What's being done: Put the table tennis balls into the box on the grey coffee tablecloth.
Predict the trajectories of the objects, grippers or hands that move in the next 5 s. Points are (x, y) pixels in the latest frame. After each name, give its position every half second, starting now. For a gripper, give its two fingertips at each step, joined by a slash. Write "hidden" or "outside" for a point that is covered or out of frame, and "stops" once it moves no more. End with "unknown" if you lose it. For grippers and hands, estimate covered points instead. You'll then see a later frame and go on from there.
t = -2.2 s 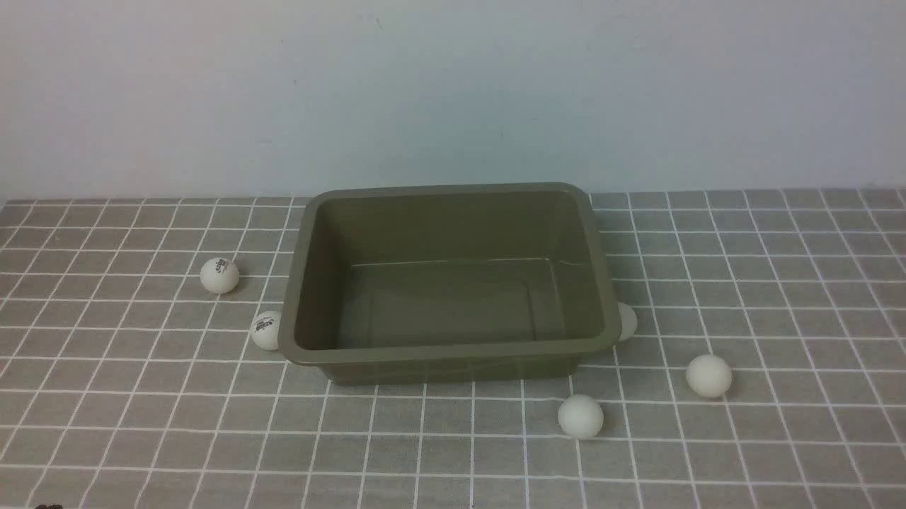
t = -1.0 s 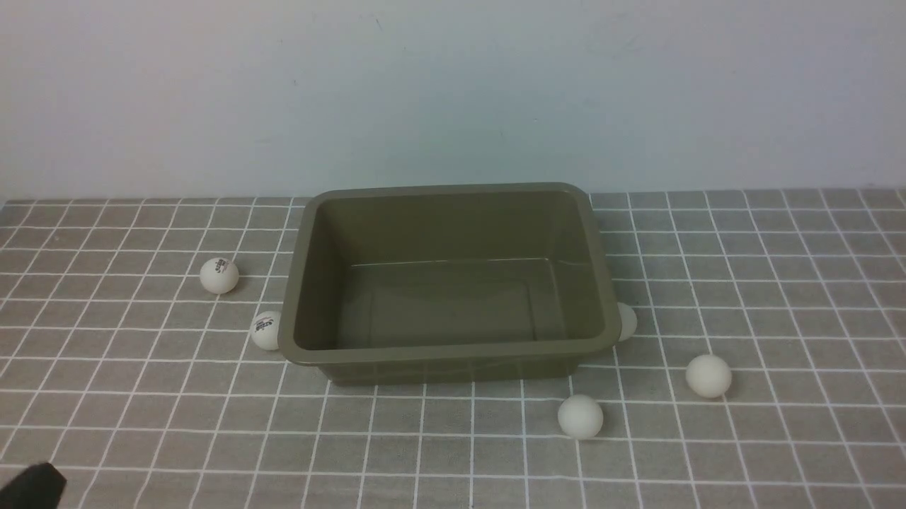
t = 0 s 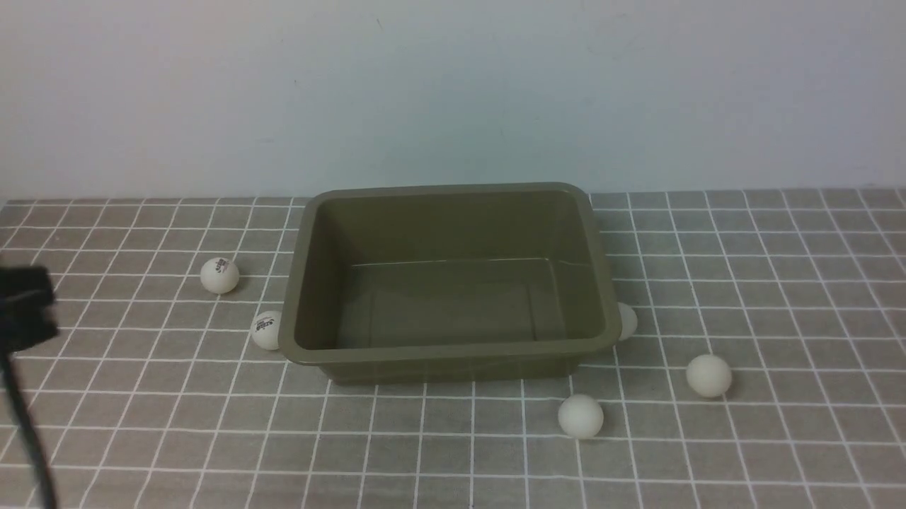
white table tennis ball: (219, 276) (219, 276) (213, 262) (206, 247) (238, 252) (327, 284) (415, 316) (484, 339) (521, 348) (509, 348) (486, 346)
white table tennis ball: (709, 376) (709, 376) (709, 376) (709, 376) (709, 376) hidden hidden hidden (474, 288) (431, 270) (398, 264)
white table tennis ball: (269, 331) (269, 331) (269, 331) (269, 331) (269, 330) (268, 330) (267, 329) (265, 327) (263, 325) (260, 278) (285, 234)
robot's left gripper: (21, 270)/(21, 270) (148, 267)/(149, 267) (195, 232)/(242, 232) (203, 275)/(241, 275) (216, 154)/(253, 155) (370, 212)/(415, 222) (276, 90)/(277, 90) (212, 283)/(216, 283) (224, 295)/(272, 297) (238, 332)/(271, 333) (291, 208)/(326, 211)
robot's right gripper: outside outside (863, 315)/(903, 317) (846, 305)/(887, 309) (790, 346)/(828, 345) (696, 377)/(756, 371) (696, 323)/(736, 318) (517, 243)/(561, 231) (583, 161)/(643, 134) (638, 106)/(705, 80) (729, 210)/(784, 203)

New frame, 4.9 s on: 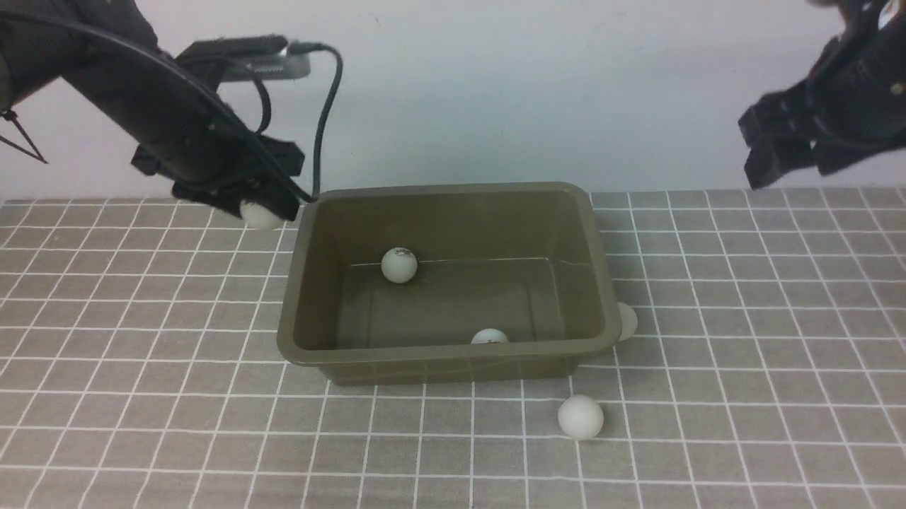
olive plastic box: (450, 283) (450, 283) (447, 283) (447, 283) (450, 283) (467, 290) (492, 299) (503, 298) stops
white table tennis ball: (490, 346) (470, 345) (473, 345) (487, 345) (496, 345) (506, 350) (526, 356) (544, 354) (557, 353) stops
white table tennis ball: (399, 264) (394, 263) (420, 266) (446, 267) (475, 266) (507, 266) (519, 270) (514, 273) (518, 274) stops
white table tennis ball: (260, 212) (381, 322) (416, 317) (453, 315) (477, 311) (475, 300) (468, 294) (475, 303) (486, 322) (492, 346) (497, 357)
white table tennis ball: (619, 322) (619, 322) (619, 322) (625, 256) (585, 258) (513, 313) (505, 301) (513, 304) (525, 316) (526, 331) (525, 335)
white table tennis ball: hidden hidden hidden hidden hidden hidden (309, 318) (303, 312) (329, 253) (420, 258) (456, 318)
robot's left gripper: (256, 214)/(291, 215) (344, 259)/(396, 266) (305, 204)/(351, 213) (276, 204)/(283, 206) (209, 240)/(210, 241) (237, 247)/(238, 247) (277, 264)/(291, 265) (277, 325)/(320, 329) (283, 228)/(316, 231) (407, 234)/(448, 244) (369, 231)/(372, 231)
robot's right gripper: (752, 179)/(812, 169) (643, 297)/(691, 297) (603, 310)/(648, 316) (658, 300)/(692, 303) (538, 237)/(576, 231) (541, 290)/(573, 285) (593, 207)/(615, 203) (766, 41)/(797, 39) (807, 87)/(839, 82) (838, 118)/(871, 111) (720, 373)/(749, 370)

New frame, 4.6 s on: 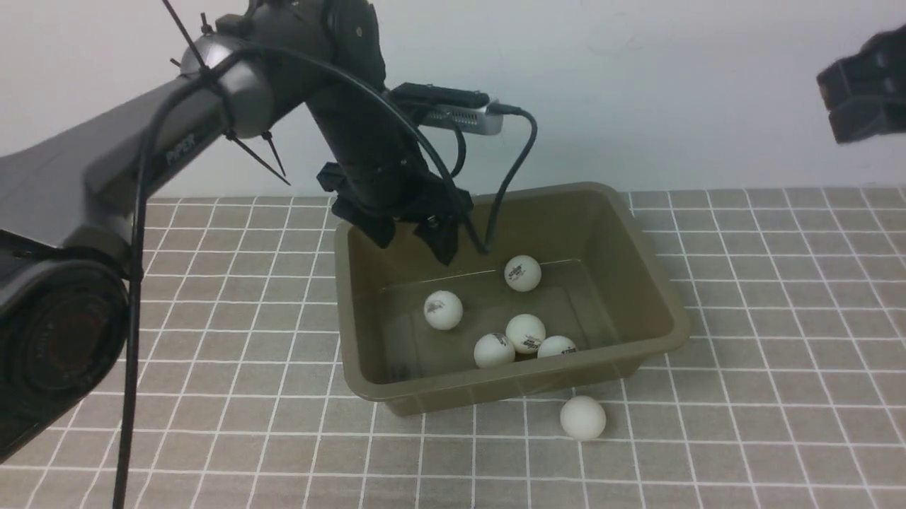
white table tennis ball: (522, 274) (522, 274) (522, 274) (524, 276) (526, 279) (529, 282) (514, 295) (491, 313) stops
white table tennis ball: (443, 310) (461, 321) (478, 333) (480, 337) (473, 337) (467, 338) (463, 338) stops
white table tennis ball: (583, 417) hidden hidden hidden hidden (494, 273) (470, 277) (435, 283) (440, 283) (461, 283) (478, 281)
robot's left gripper: (396, 243)/(448, 257) (343, 199)/(343, 199) (282, 133)/(282, 133) (280, 128)/(280, 128) (220, 70)/(220, 70) (101, 156)/(101, 156) (10, 195)/(10, 195) outside outside outside outside
robot's right gripper: (847, 126)/(881, 120) (655, 434)/(687, 428) (572, 422)/(626, 410) (579, 450)/(616, 437) (599, 249)/(639, 242) (619, 213)/(676, 200) outside outside stops

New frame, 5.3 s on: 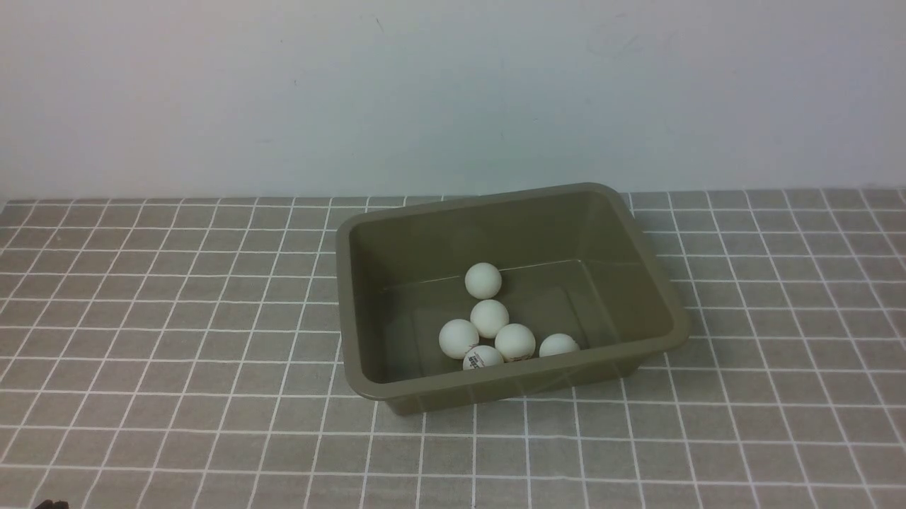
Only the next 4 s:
white table tennis ball: (483, 280) (486, 280) (498, 278) (512, 276) (536, 272) (538, 271) (521, 274) stops

